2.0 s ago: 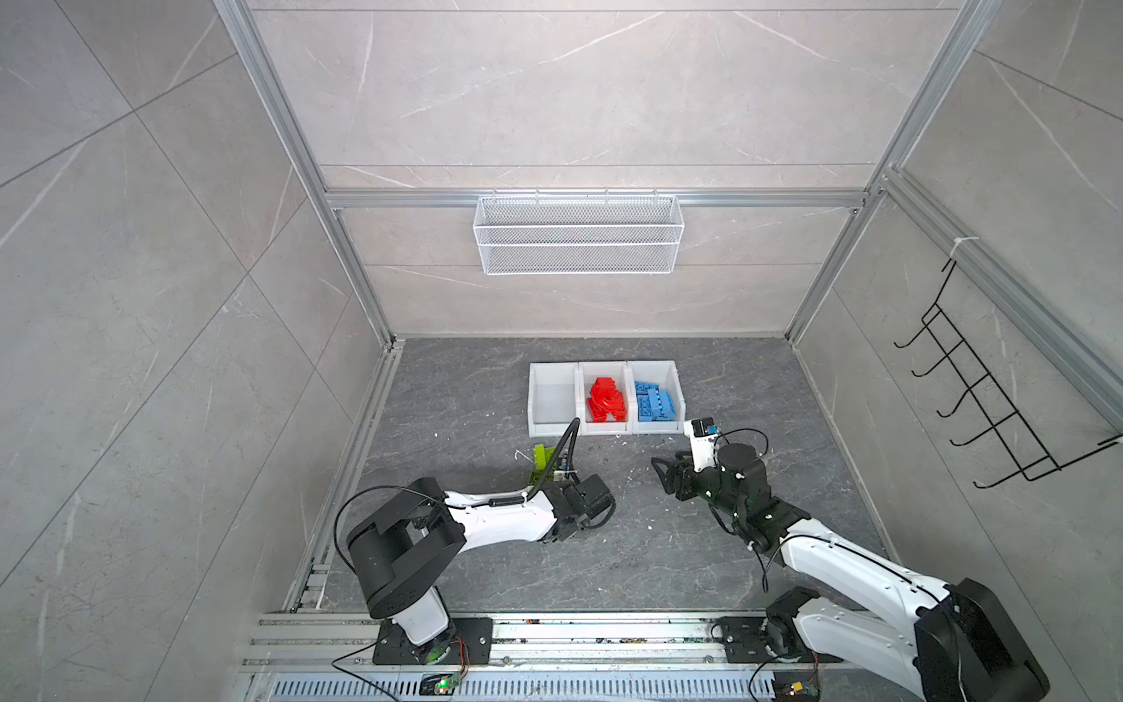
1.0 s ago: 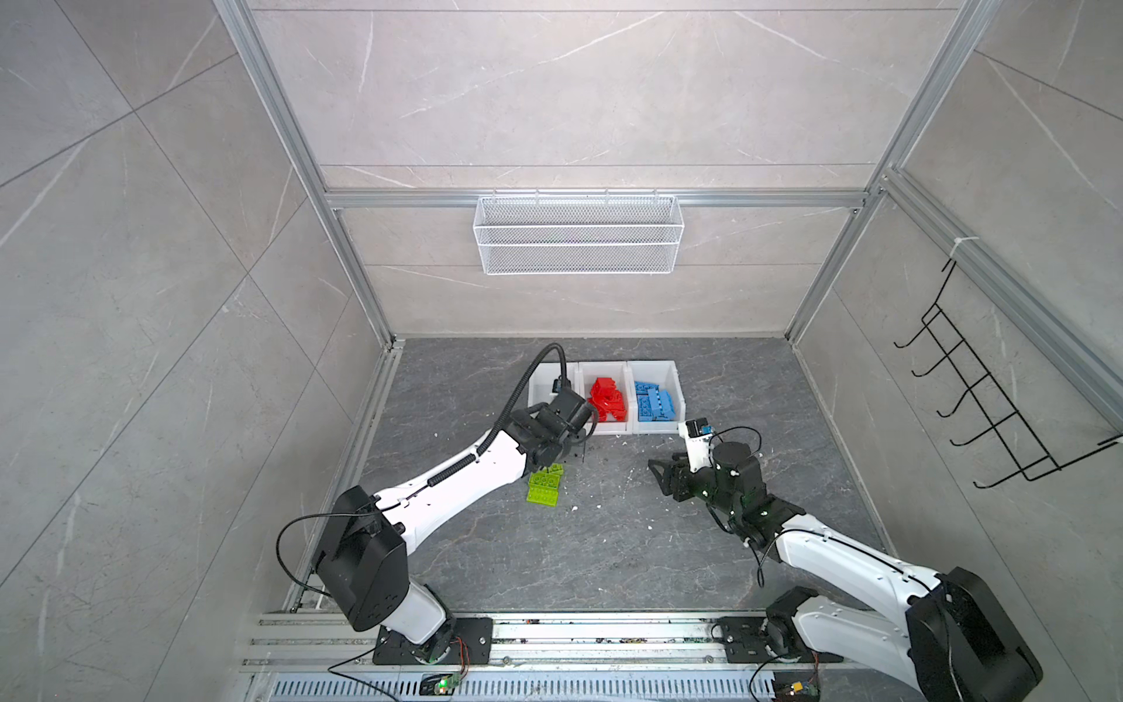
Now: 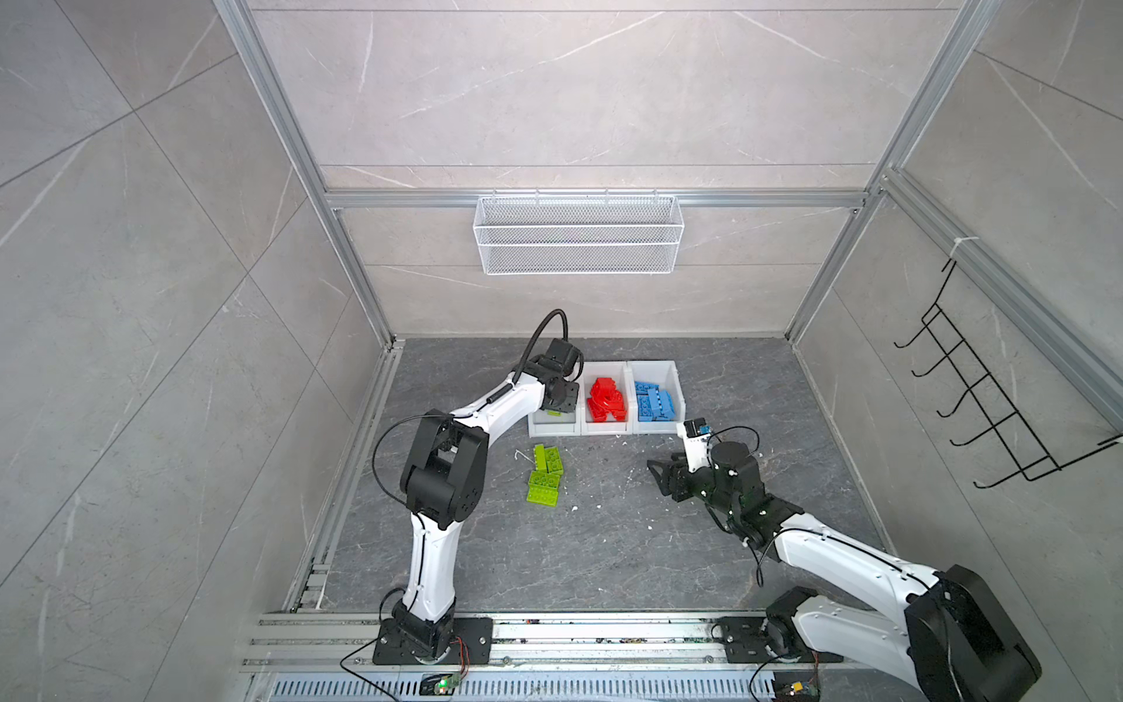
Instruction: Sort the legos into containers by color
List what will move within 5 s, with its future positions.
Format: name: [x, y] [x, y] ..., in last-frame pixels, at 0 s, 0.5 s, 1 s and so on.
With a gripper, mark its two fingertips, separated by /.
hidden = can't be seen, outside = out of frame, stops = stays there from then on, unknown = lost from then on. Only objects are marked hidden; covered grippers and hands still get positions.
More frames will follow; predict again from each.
robot's left gripper: [553, 399]/[567, 401] [542, 398]/[569, 402] [514, 436]/[543, 438] [524, 452]/[550, 453] [528, 456]/[550, 457] [527, 458]/[546, 458] [531, 457]/[542, 457] [528, 459]/[538, 459] [533, 440]/[541, 440] [534, 428]/[543, 429] [544, 395]/[552, 395]
robot's right gripper: [648, 463]/[671, 455] [645, 462]/[669, 454] [639, 473]/[663, 463] [634, 477]/[659, 465] stops

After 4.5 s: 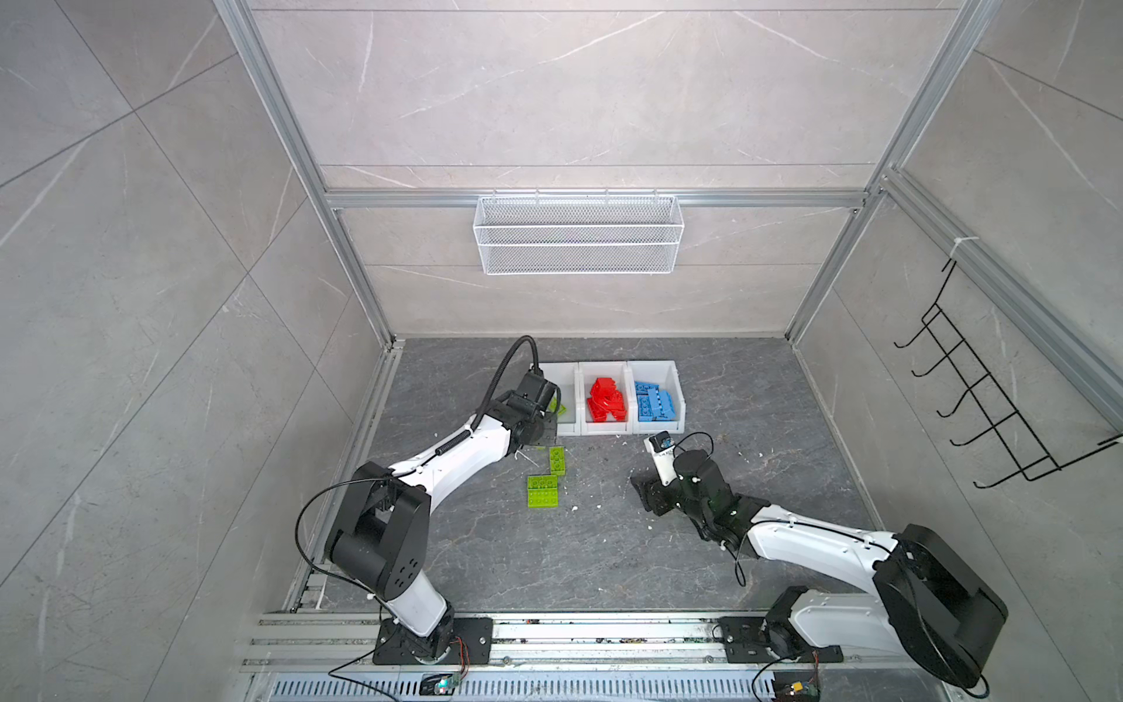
robot's left gripper: [534, 428]/[543, 429] [544, 395]/[552, 395] [546, 394]/[555, 395] [536, 389]/[561, 393] [528, 434]/[571, 441] [535, 455]/[573, 459] [542, 454]/[574, 457] [546, 456]/[570, 458] [550, 456]/[567, 456] [551, 454]/[565, 455] [553, 415]/[568, 416]

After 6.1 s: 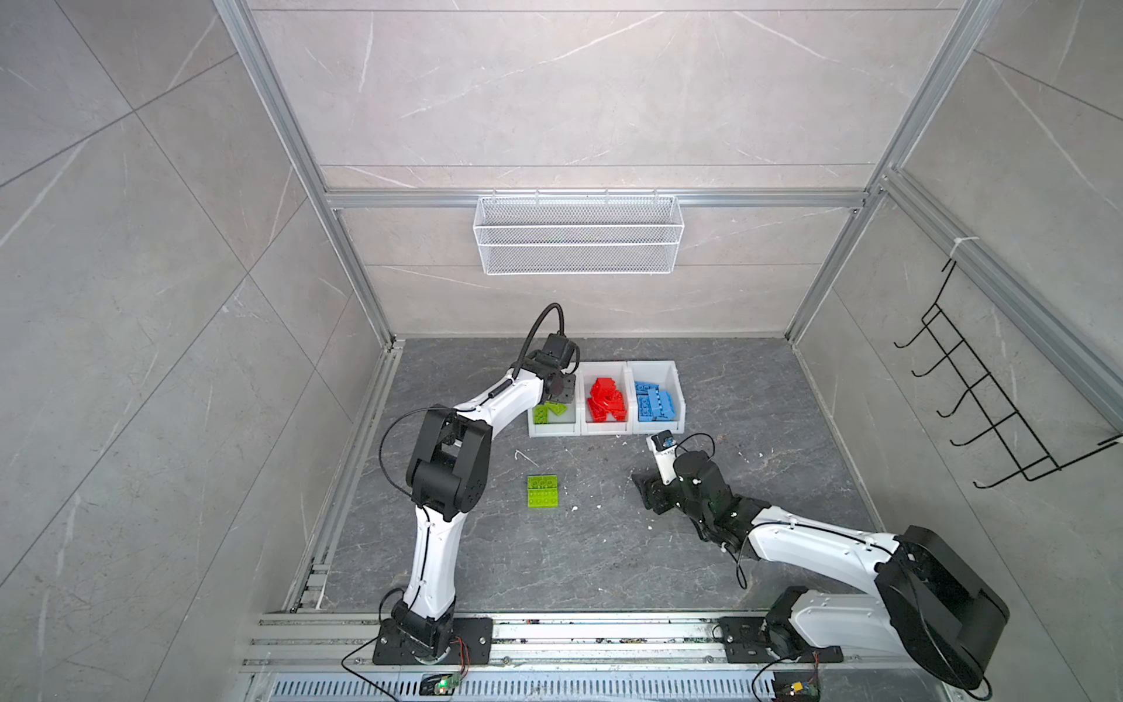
green lego brick: [542, 483] [542, 483] [542, 483] [542, 483] hidden hidden hidden hidden hidden [555, 405] [555, 405]
robot's left gripper: [549, 388]/[564, 390] [539, 383]/[572, 388] [521, 429]/[565, 432] [516, 474]/[561, 474] [523, 484]/[566, 483] [527, 481]/[562, 479] [525, 482]/[555, 480] [535, 433]/[564, 432] [536, 392]/[563, 392] stops

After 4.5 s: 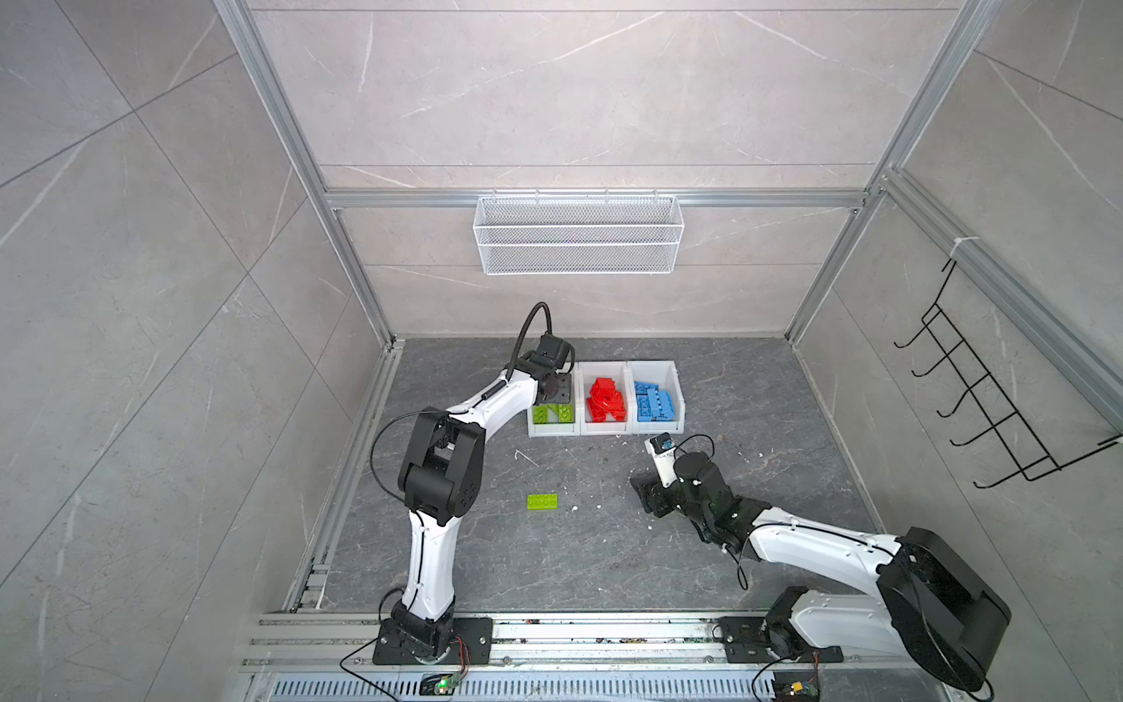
green lego brick: [542, 502] [542, 502] [542, 502] [542, 502] hidden hidden hidden hidden hidden hidden [552, 399]
robot's left gripper: [538, 391]/[564, 391] [541, 390]/[568, 391] [537, 386]/[574, 387] [527, 457]/[569, 461] [523, 492]/[565, 491] [521, 501]/[562, 498] [527, 500]/[563, 495] [527, 500]/[557, 496] [528, 445]/[558, 443] [537, 383]/[564, 384] [543, 389]/[569, 391]

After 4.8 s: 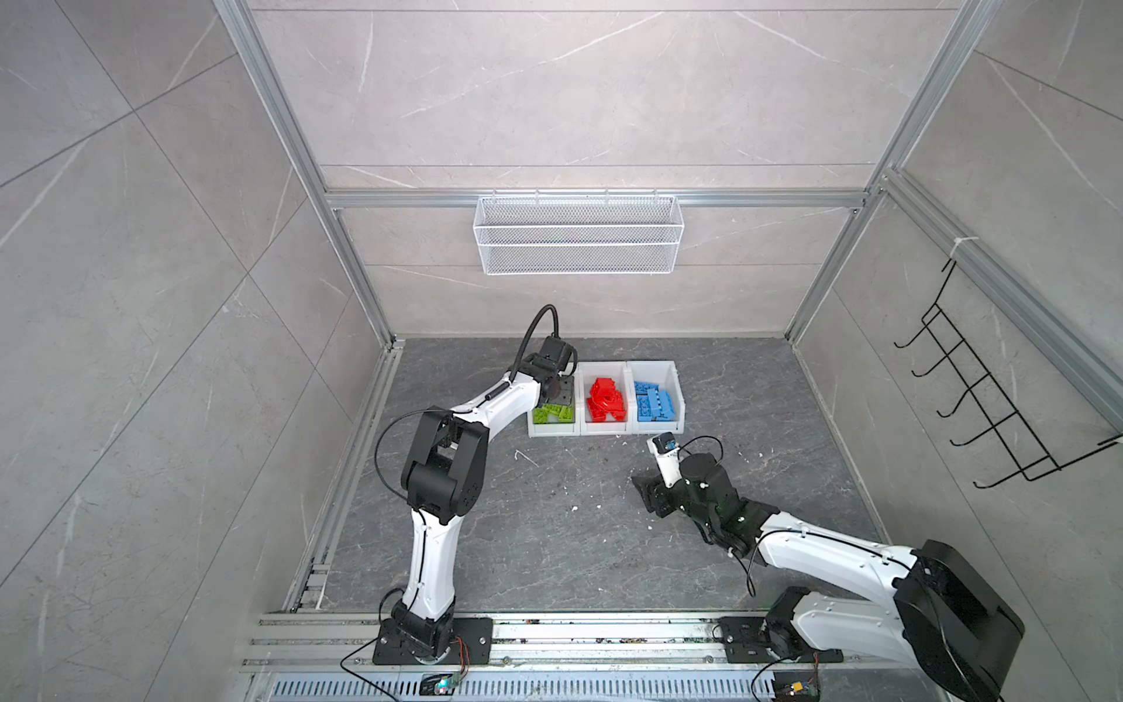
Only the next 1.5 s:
robot's left gripper: [540, 389]/[566, 392] [536, 383]/[574, 386] [456, 400]/[505, 396] [392, 476]/[438, 459]
robot's right gripper: [633, 479]/[658, 466] [635, 478]/[661, 464] [697, 437]/[747, 437] [732, 434]/[779, 444]

